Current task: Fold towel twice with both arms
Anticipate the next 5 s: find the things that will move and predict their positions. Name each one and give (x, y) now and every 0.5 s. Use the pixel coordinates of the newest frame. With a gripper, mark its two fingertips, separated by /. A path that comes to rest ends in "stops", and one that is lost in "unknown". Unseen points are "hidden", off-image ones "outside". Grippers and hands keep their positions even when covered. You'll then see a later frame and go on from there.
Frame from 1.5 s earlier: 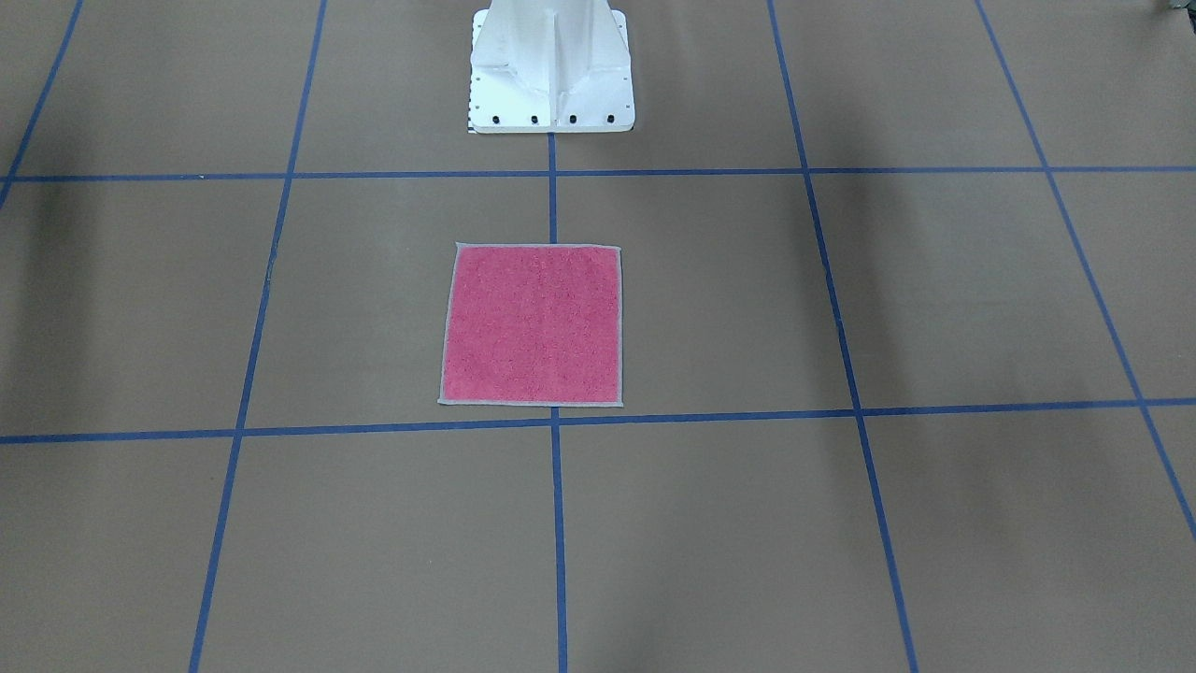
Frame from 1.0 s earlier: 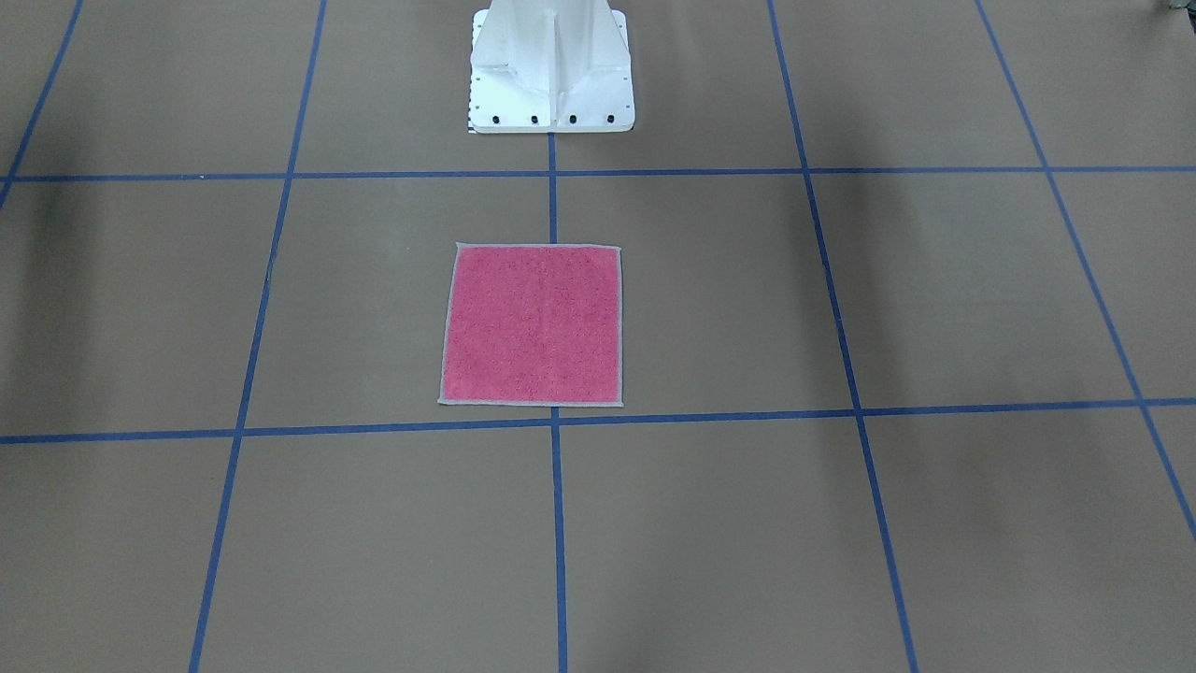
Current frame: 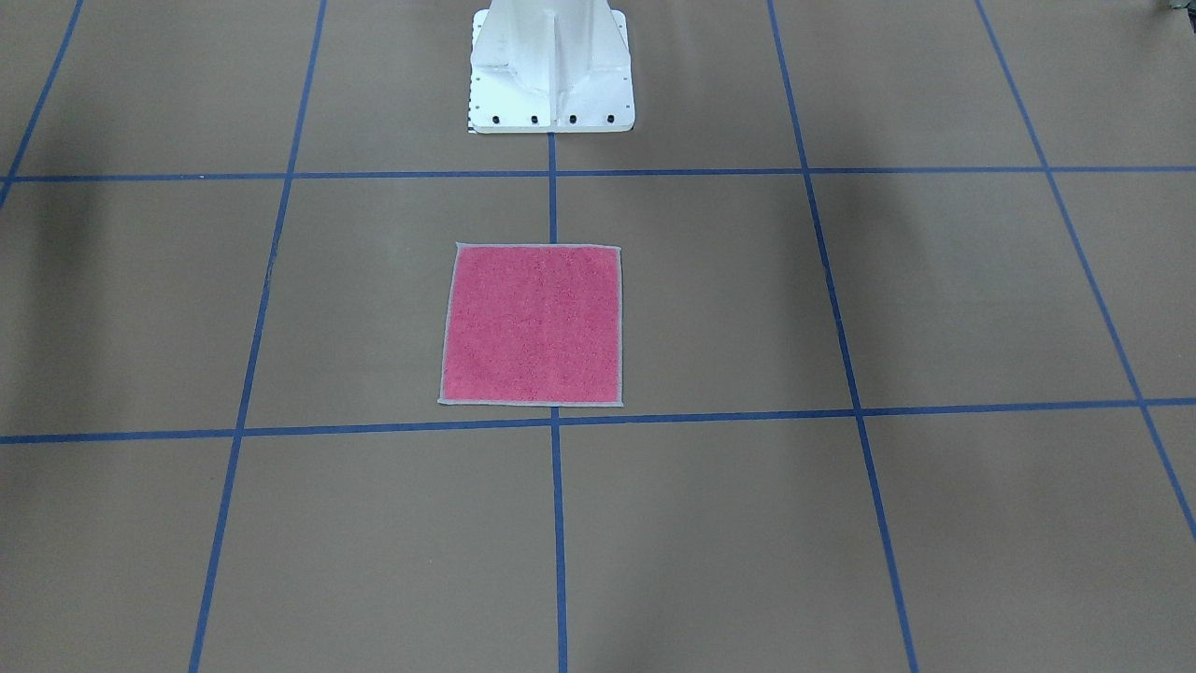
robot's left gripper: outside outside outside/(1129, 264) (1008, 304)/(944, 285) (838, 274)/(782, 263) (714, 251)/(663, 245) (660, 256)/(612, 256) (633, 268)/(590, 271) (628, 266)/(587, 269) (621, 262)/(579, 264) (618, 260)/(576, 262)
robot's right gripper: outside outside outside (83, 276)/(1, 286) (230, 258)/(167, 254) (313, 255)/(262, 247) (353, 247)/(304, 240) stops

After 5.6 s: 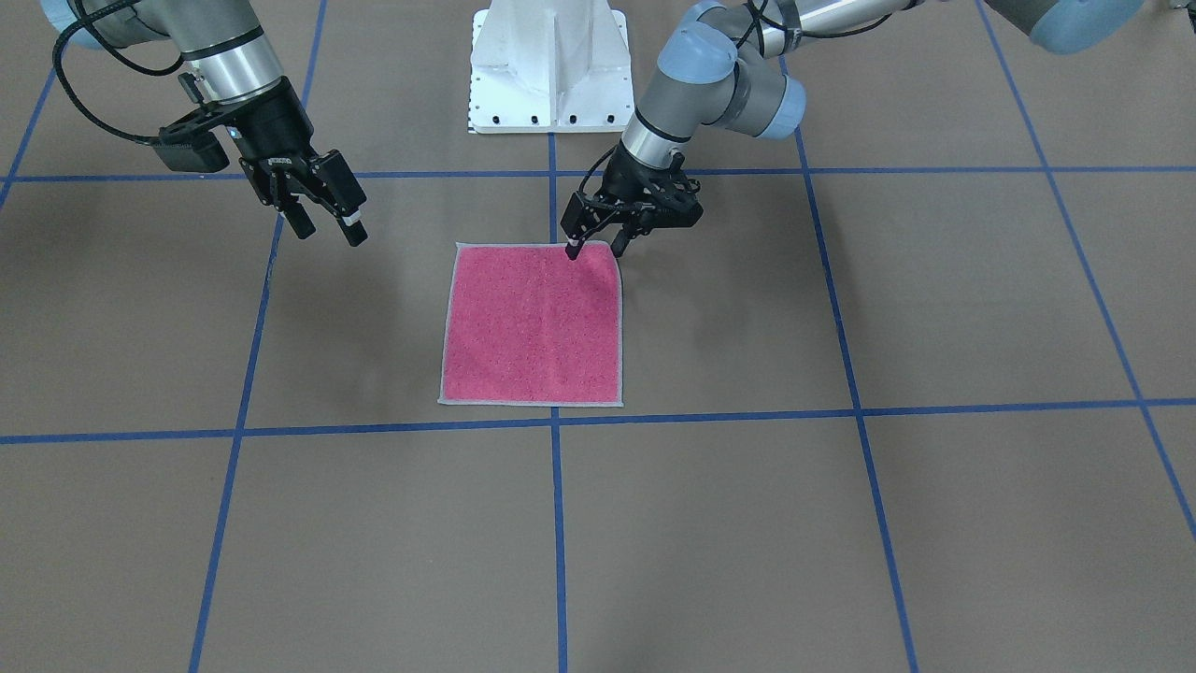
robot's left gripper: (610, 257)/(567, 259) (599, 253)/(557, 254) (593, 250)/(550, 250) (594, 255)/(560, 256) (597, 260)/(573, 259) (605, 260)/(583, 260) (594, 259)/(593, 259) stops
robot's right gripper: (360, 245)/(311, 239) (359, 246)/(311, 239) (359, 246)/(310, 239) (359, 247)/(311, 240) (360, 246)/(312, 240) (361, 246)/(312, 239) (363, 247)/(315, 240) (393, 262)/(344, 254) (439, 280)/(401, 265) (470, 267)/(440, 250) (473, 254)/(448, 238)

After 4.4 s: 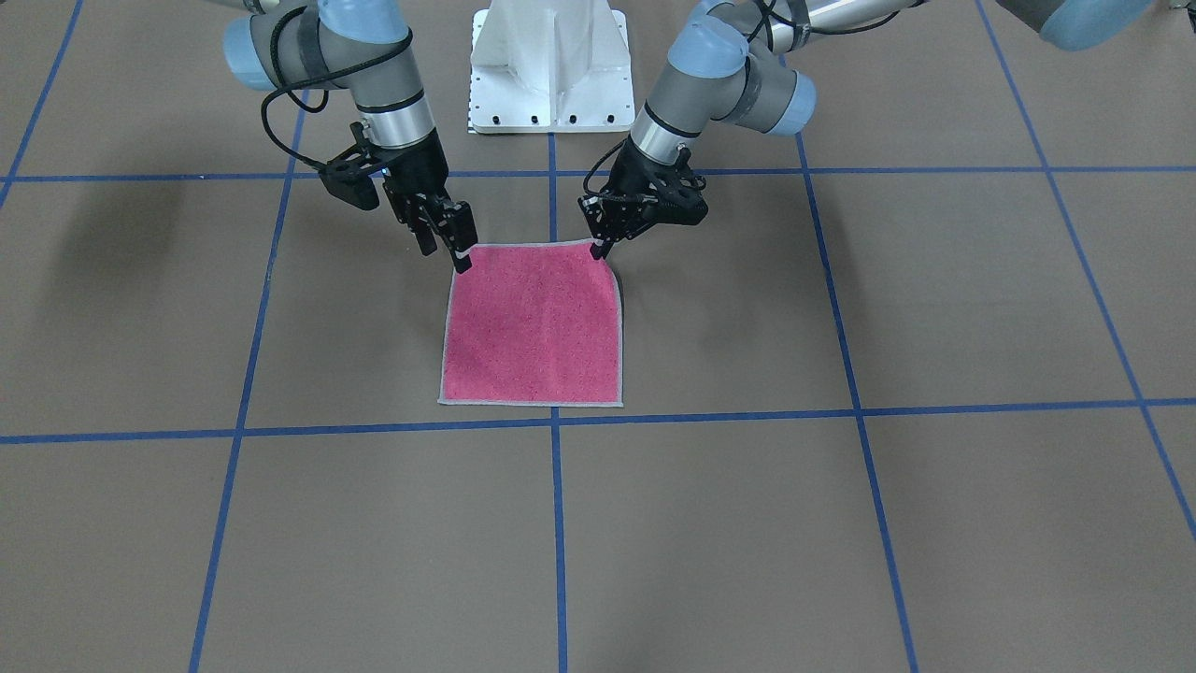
robot's right gripper: (464, 272)/(432, 255) (473, 256)/(448, 241) (471, 253)/(450, 240) (471, 255)/(450, 242) (470, 255)/(451, 243) (470, 254)/(457, 246) (468, 256)/(456, 248) (470, 258)/(449, 246) (471, 258)/(450, 246) (471, 257)/(456, 248) (469, 252)/(466, 251)

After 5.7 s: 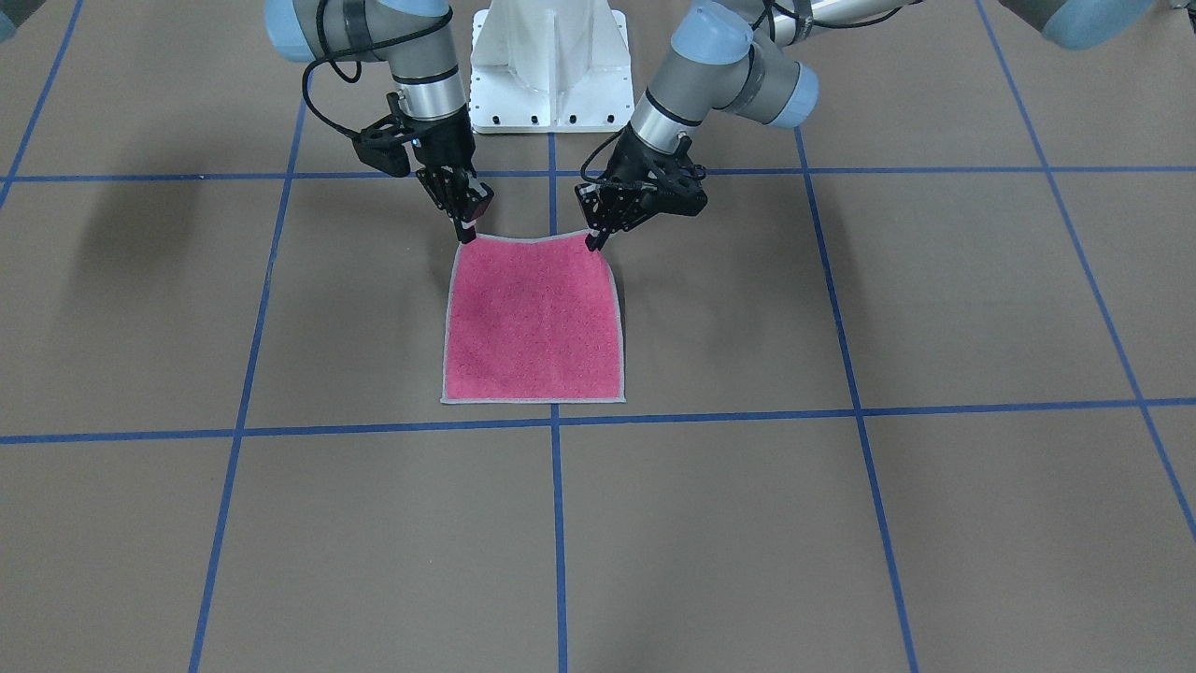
pink and grey towel: (534, 320) (534, 324) (536, 330) (539, 339) (542, 348) (541, 356) stops
robot's left gripper: (589, 251)/(587, 251) (595, 258)/(594, 258) (606, 275)/(604, 274) (598, 287)/(596, 287) (607, 309)/(606, 309) (604, 333)/(603, 333) (611, 347)/(609, 348) (636, 363)/(591, 370) (651, 359)/(589, 366) (658, 348)/(597, 349) (644, 337)/(596, 341)
robot's right gripper: (468, 243)/(468, 243) (464, 250)/(463, 250) (453, 272)/(452, 272) (459, 280)/(459, 280) (464, 299)/(464, 299) (454, 322)/(454, 322) (451, 330)/(451, 330) (478, 368)/(456, 354) (483, 371)/(430, 345) (415, 372)/(350, 353) (349, 377)/(276, 366)

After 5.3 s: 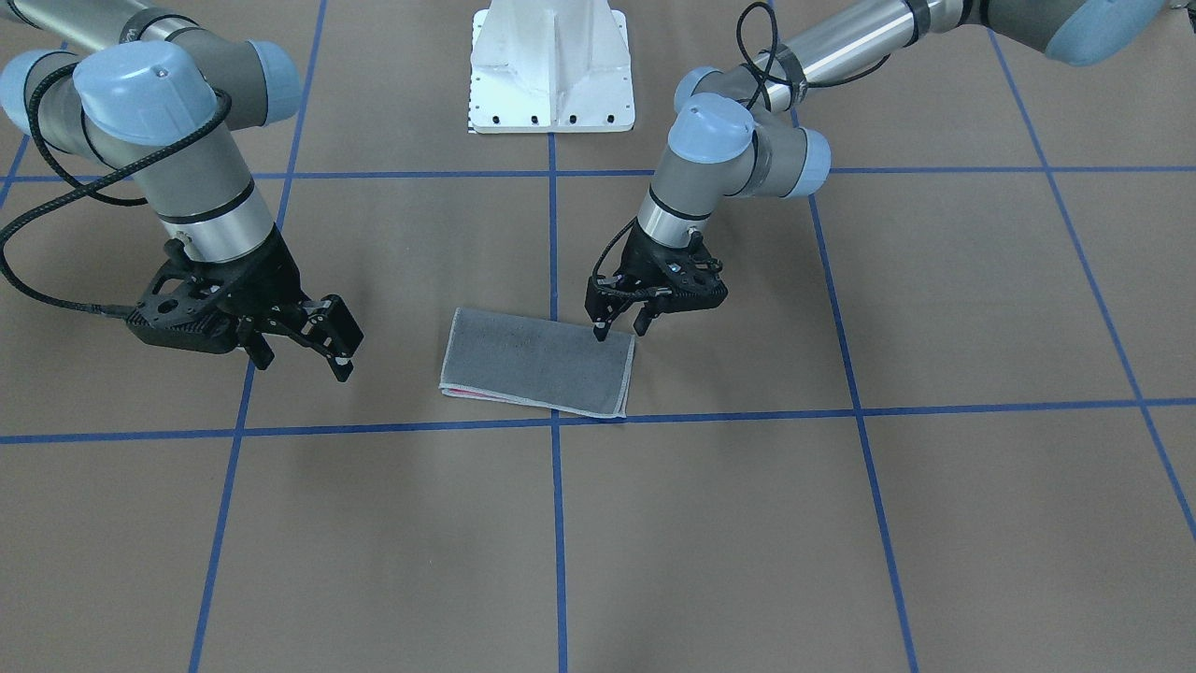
pink and grey towel: (538, 365) (538, 365) (538, 365) (538, 365) (538, 365) (581, 370) (647, 379) (688, 379) (728, 378) (713, 370) (689, 362)
robot's left gripper: (634, 336)/(597, 340) (634, 341)/(602, 347) (639, 343)/(606, 352) (637, 346)/(609, 354) (631, 349)/(615, 353) (641, 359)/(640, 359) (741, 378)/(740, 378) (839, 376)/(838, 377) (801, 363)/(800, 363) (698, 347)/(697, 347) (651, 329)/(651, 329)
robot's right gripper: (345, 377)/(271, 366) (343, 373)/(269, 363) (342, 373)/(269, 363) (342, 373)/(269, 363) (341, 373)/(267, 363) (328, 376)/(254, 365) (253, 386)/(173, 380) (152, 387)/(66, 385) (141, 387)/(53, 385) stops

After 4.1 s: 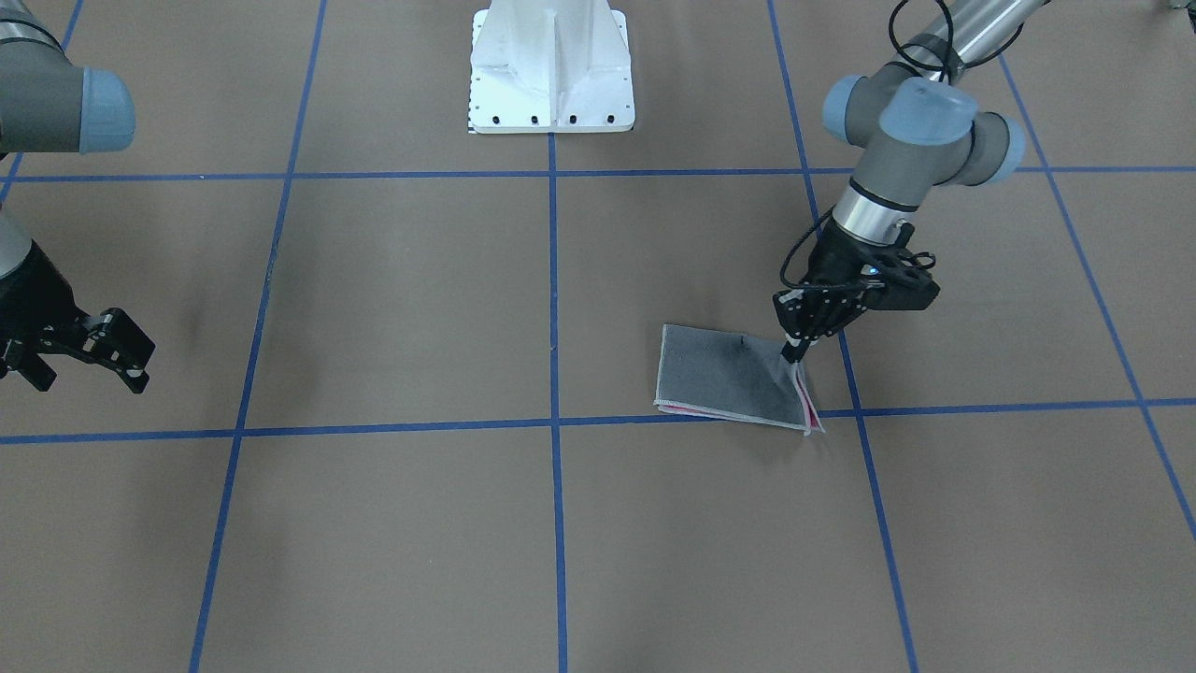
pink and grey towel: (734, 378) (710, 369) (685, 360) stops
robot's left gripper: (785, 361)/(784, 361) (685, 343)/(685, 343) (651, 329)/(649, 329) (668, 326)/(629, 322) (756, 321)/(687, 313) (973, 311)/(891, 295) outside/(1114, 259) outside/(1193, 202) outside stops
robot's right gripper: (140, 387)/(52, 385) (134, 388)/(46, 386) (132, 389)/(44, 386) (131, 388)/(43, 385) (55, 383)/outside outside outside outside outside stops

